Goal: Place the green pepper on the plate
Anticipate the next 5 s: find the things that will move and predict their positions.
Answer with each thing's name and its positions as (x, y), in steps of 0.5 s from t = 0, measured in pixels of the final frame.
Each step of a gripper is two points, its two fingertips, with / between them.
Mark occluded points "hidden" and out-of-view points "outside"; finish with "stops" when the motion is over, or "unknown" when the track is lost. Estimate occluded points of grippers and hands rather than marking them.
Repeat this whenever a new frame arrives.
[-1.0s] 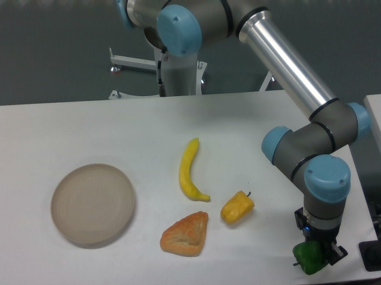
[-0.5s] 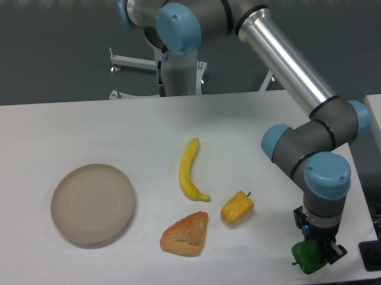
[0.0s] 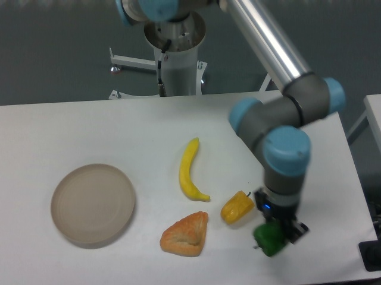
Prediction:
green bell pepper: (271, 238) (212, 224) (152, 210) (92, 197) (93, 201) (93, 205) stops
gripper: (280, 235)/(275, 229) (185, 207)/(178, 203) (107, 189)/(102, 186) (99, 190)/(93, 187) (99, 197)/(93, 195) (99, 200)/(94, 197) (98, 200)/(92, 196) (96, 201)/(90, 196) (103, 204)/(81, 190) (121, 205)/(93, 189) (192, 214)/(164, 196)

